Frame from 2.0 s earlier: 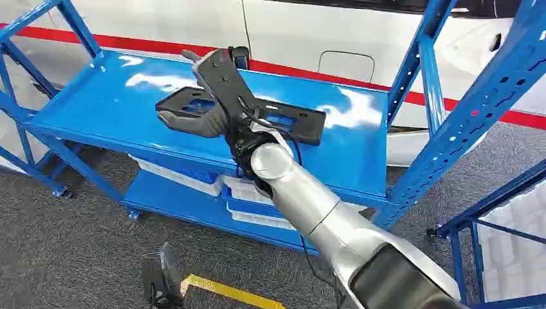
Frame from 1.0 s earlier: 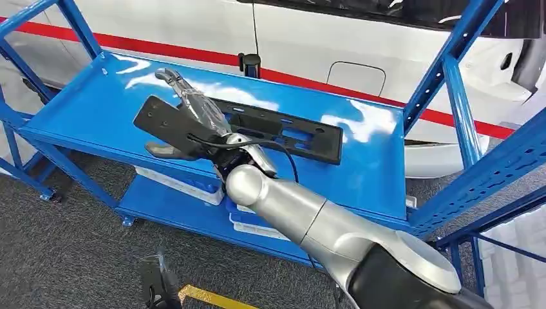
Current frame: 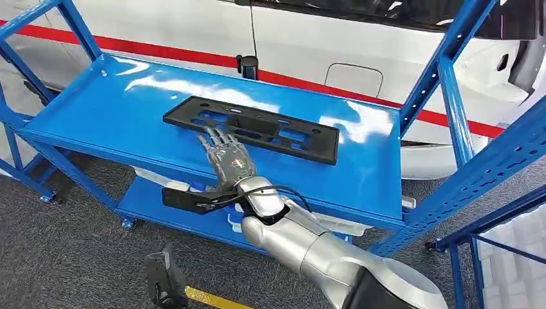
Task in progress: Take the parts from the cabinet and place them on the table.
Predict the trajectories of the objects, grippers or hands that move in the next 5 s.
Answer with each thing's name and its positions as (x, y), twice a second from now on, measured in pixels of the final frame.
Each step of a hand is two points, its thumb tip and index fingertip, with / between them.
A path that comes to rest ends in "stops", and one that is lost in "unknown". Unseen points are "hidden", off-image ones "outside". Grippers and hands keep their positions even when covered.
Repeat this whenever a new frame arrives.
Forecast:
black plastic license plate bracket: (253, 129) (263, 124) (265, 122) (265, 122) (265, 122) (265, 122) (265, 122) (265, 122) (264, 121) (266, 103) (227, 67)
right robot hand: (203, 185)/(199, 137) (245, 169)/(240, 138) (258, 145)/(254, 118) (251, 138)/(246, 110) (250, 145)/(245, 118) (265, 143)/(261, 117) (282, 138)/(278, 110) (298, 137)/(296, 110) (315, 137)/(317, 119) (316, 128)/(319, 114) (293, 99)/(294, 85)
left robot hand: (182, 270)/(169, 246) (183, 268)/(174, 242) (182, 270)/(170, 244) (180, 275)/(168, 250) (177, 285)/(162, 263) (177, 290)/(165, 269) (177, 300)/(166, 281) (179, 300)/(168, 281) (182, 299)/(171, 279) (193, 295)/(181, 271) (203, 288)/(199, 262)

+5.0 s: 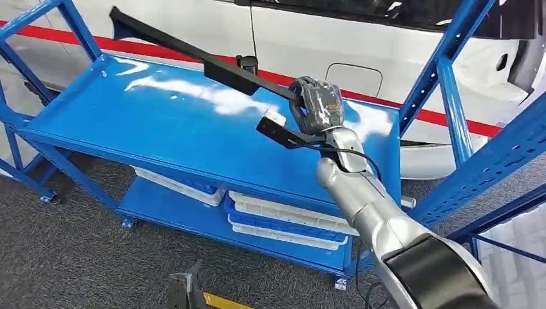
black plastic license plate bracket: (227, 67) (255, 49) (268, 37) (317, 33) (366, 29) (403, 27) (407, 26) (405, 24) (388, 17) (363, 15) (318, 2)
right robot hand: (293, 99)/(294, 85) (309, 101)/(314, 88) (316, 100)/(325, 86) (350, 102)/(363, 94) (385, 104)/(401, 102) (411, 105)/(427, 106) (413, 103)/(430, 104) (412, 101)/(430, 101) (395, 91)/(414, 93) (377, 87)/(395, 89) (336, 69)/(355, 69)
left robot hand: (203, 288)/(199, 262) (212, 265)/(205, 255) (230, 270)/(212, 254) (235, 267)/(217, 251) (239, 265)/(222, 248) (242, 264)/(226, 247) (242, 262)/(225, 245) (241, 260)/(224, 243) (232, 262)/(216, 245) (227, 268)/(210, 251) (211, 270)/(189, 258)

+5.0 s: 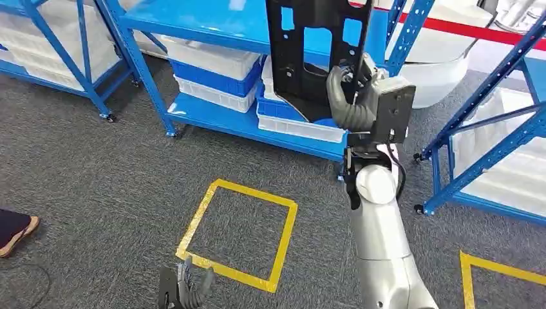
black plastic license plate bracket: (318, 2) (309, 6) (306, 9) (353, 19) (398, 41) (442, 71) (452, 69) (412, 57) (371, 51) (349, 49) (326, 46)
right robot hand: (336, 69)/(355, 69) (328, 73)/(346, 71) (328, 75)/(346, 73) (364, 89)/(382, 88) (397, 116)/(415, 117) (429, 153)/(447, 155) (428, 149)/(447, 152) (398, 140)/(415, 142) (359, 131)/(377, 132) (342, 128)/(360, 130) (326, 126)/(343, 127)
left robot hand: (211, 270)/(189, 258) (206, 275)/(187, 262) (201, 268)/(183, 255) (196, 251)/(178, 238) (186, 245)/(168, 233) (173, 247)/(155, 237) (156, 254)/(135, 248) (139, 259)/(114, 257) (122, 283)/(92, 283) outside outside

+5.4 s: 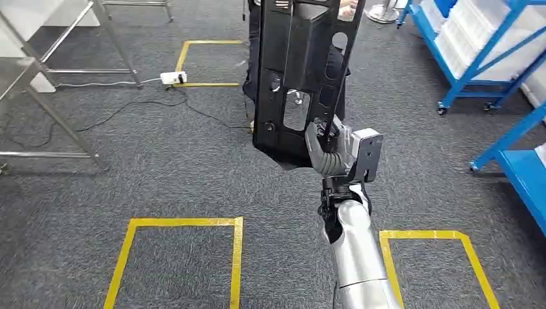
black plastic license plate bracket: (308, 44) (340, 48) (352, 54) (380, 53) (419, 60) (449, 85) (456, 96) (466, 96) (472, 97) stops
right robot hand: (312, 125)/(329, 125) (334, 125)/(352, 126) (351, 129)/(369, 130) (371, 130)/(389, 132) (399, 138)/(418, 141) (430, 165)/(449, 167) (437, 173)/(456, 175) (445, 174)/(463, 177) (450, 175)/(468, 179) stops
left robot hand: outside (119, 296)/(93, 302) (113, 287)/(81, 290) (120, 276)/(90, 276) (133, 264)/(105, 261) (158, 258)/(134, 250) (161, 255)/(137, 246) (165, 254)/(142, 244) (168, 253)/(145, 242) (169, 251)/(146, 241) (170, 250)/(147, 239)

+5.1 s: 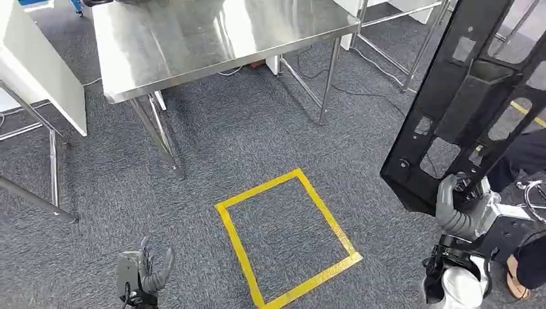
left robot hand: (171, 249)/(147, 238) (176, 252)/(154, 240) (170, 249)/(146, 240) (176, 251)/(153, 241) (169, 254)/(144, 242) (174, 254)/(151, 242) (167, 255)/(143, 244) (174, 255)/(151, 244) (174, 255)/(152, 246) stops

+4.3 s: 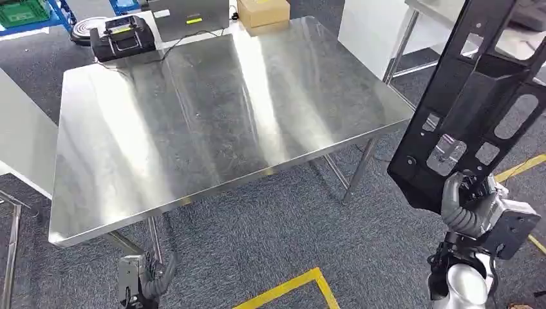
black plastic license plate bracket: (476, 98) (475, 97) (473, 96) (466, 97) (457, 102) (440, 110) (417, 114) (373, 104) (323, 83) (248, 73) (184, 75)
right robot hand: (457, 176)/(474, 178) (459, 174)/(476, 177) (461, 172)/(477, 176) (458, 173)/(474, 176) (455, 178)/(470, 180) (456, 176)/(471, 169) (444, 166)/(458, 151) (404, 136)/(415, 119) (361, 102)/(367, 83) (297, 86)/(299, 64) (242, 84)/(240, 59)
left robot hand: (173, 255)/(151, 248) (173, 257)/(151, 249) (173, 258)/(151, 250) (170, 256)/(149, 249) (166, 253)/(146, 246) (167, 252)/(147, 244) (166, 251)/(146, 243) (164, 252)/(143, 244) (161, 254)/(139, 246) (145, 268)/(117, 262) (129, 281)/(96, 278)

